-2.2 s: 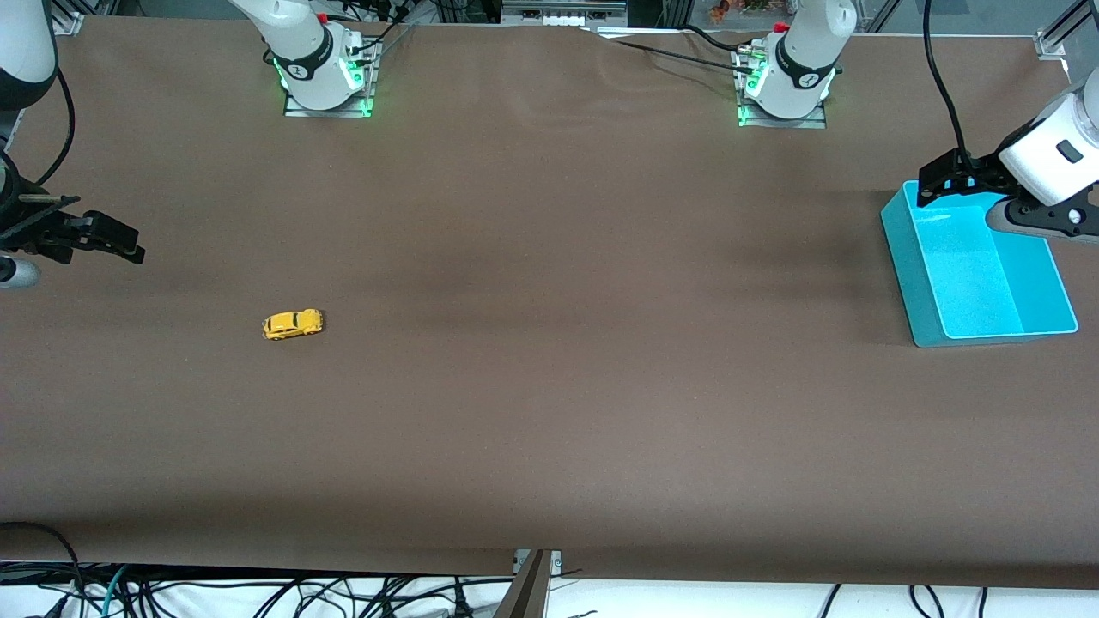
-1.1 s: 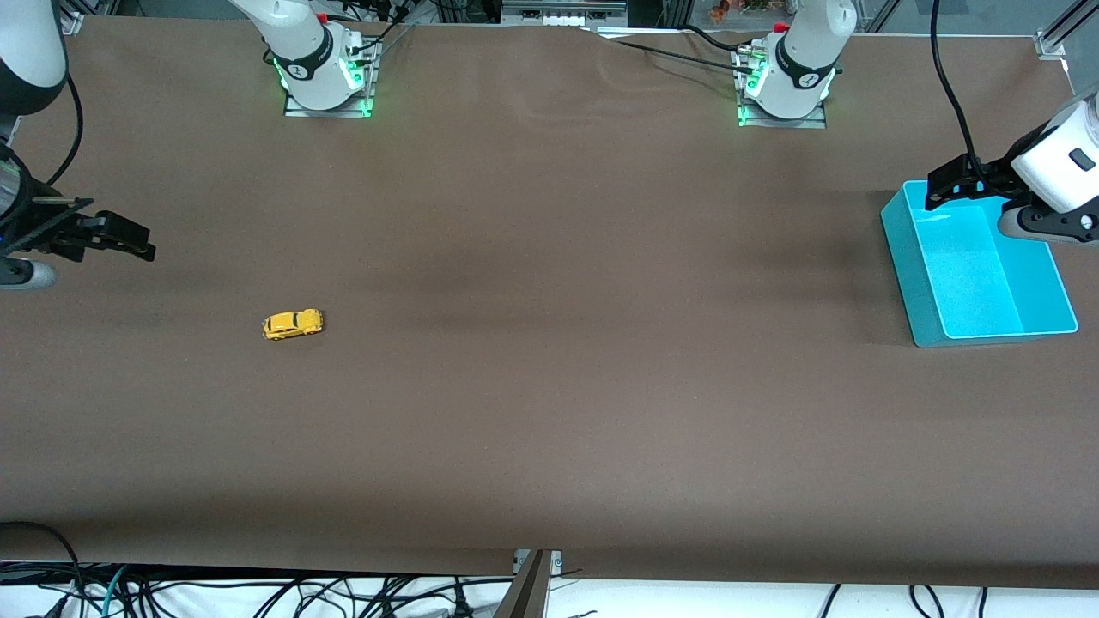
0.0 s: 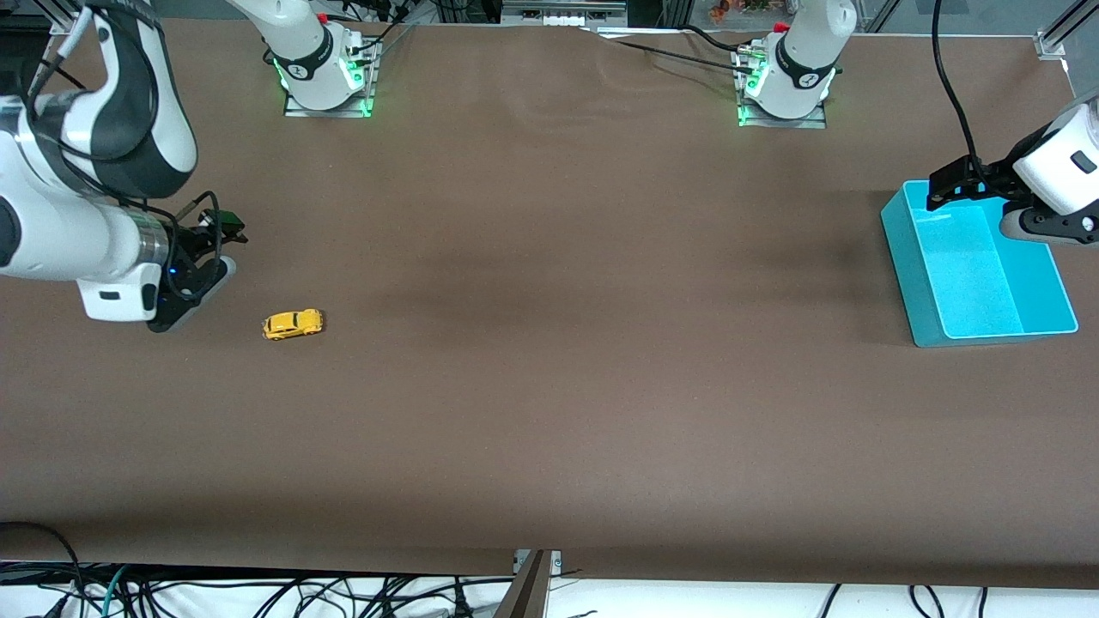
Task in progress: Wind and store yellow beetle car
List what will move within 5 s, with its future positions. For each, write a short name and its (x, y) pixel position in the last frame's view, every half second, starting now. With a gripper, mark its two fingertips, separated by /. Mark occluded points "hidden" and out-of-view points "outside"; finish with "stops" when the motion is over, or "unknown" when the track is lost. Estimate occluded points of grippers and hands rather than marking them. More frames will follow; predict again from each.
yellow beetle toy car: (294, 323) (294, 323) (294, 323) (294, 323) (294, 323) (292, 323) (281, 323) (263, 322) (231, 319) (255, 315) (417, 307)
robot's right gripper: (199, 278)/(239, 239) (231, 316)/(250, 269) (259, 335)/(269, 291) (271, 344)/(276, 301) (273, 345)/(277, 302) (279, 342)/(282, 306) (281, 332)/(283, 314) (235, 329)/(239, 311) (190, 325)/(195, 308) (181, 338)/(190, 303) (148, 350)/(162, 304)

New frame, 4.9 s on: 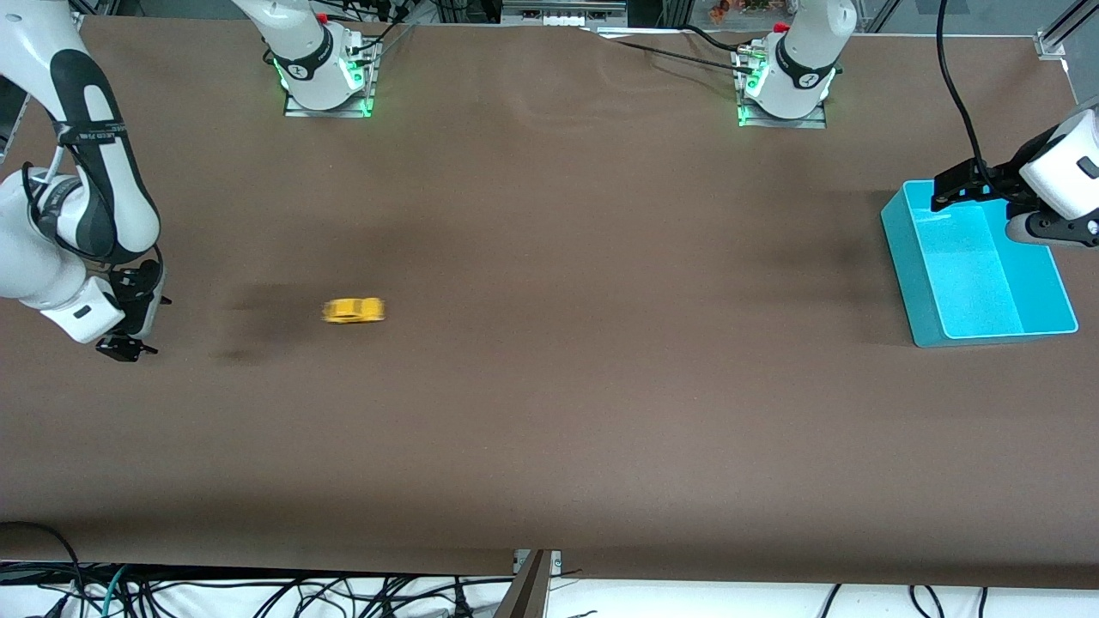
yellow beetle toy car: (354, 311) (589, 297) (793, 284) (865, 276) stops
robot's left gripper: (937, 203)/(1005, 210) (937, 203)/(1005, 210) (937, 204)/(1005, 210) (927, 221)/(993, 227) (919, 228)/(984, 237) (922, 269)/(979, 282) (888, 278)/(935, 302) (857, 261)/(887, 296) (853, 254)/(872, 292) (861, 269)/(872, 293) (864, 277)/(873, 296)
robot's right gripper: (153, 349)/(166, 304) (114, 345)/(142, 296) (88, 338)/(139, 299) (134, 305)/(192, 289) (110, 302)/(173, 288) (46, 291)/(118, 282) (58, 253)/(132, 249) (74, 246)/(143, 245) stops

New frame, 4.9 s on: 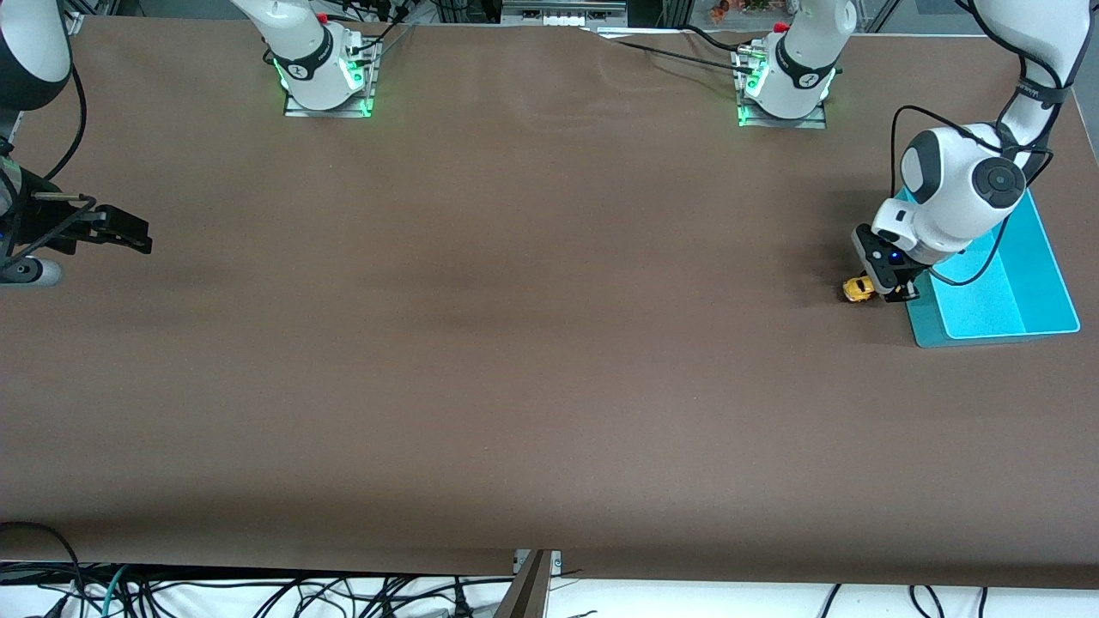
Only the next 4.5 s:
yellow beetle toy car: (867, 287) (864, 271) (915, 261) (963, 252) (950, 244) (937, 237) stops
robot's left gripper: (866, 277)/(875, 295) (860, 259)/(870, 279) (953, 248)/(962, 270) (964, 241)/(968, 262) (925, 227)/(927, 246) (936, 223)/(940, 254) (1001, 257)/(1021, 305) (1019, 275)/(1069, 321) (990, 237)/(1058, 261) (944, 211)/(1011, 212)

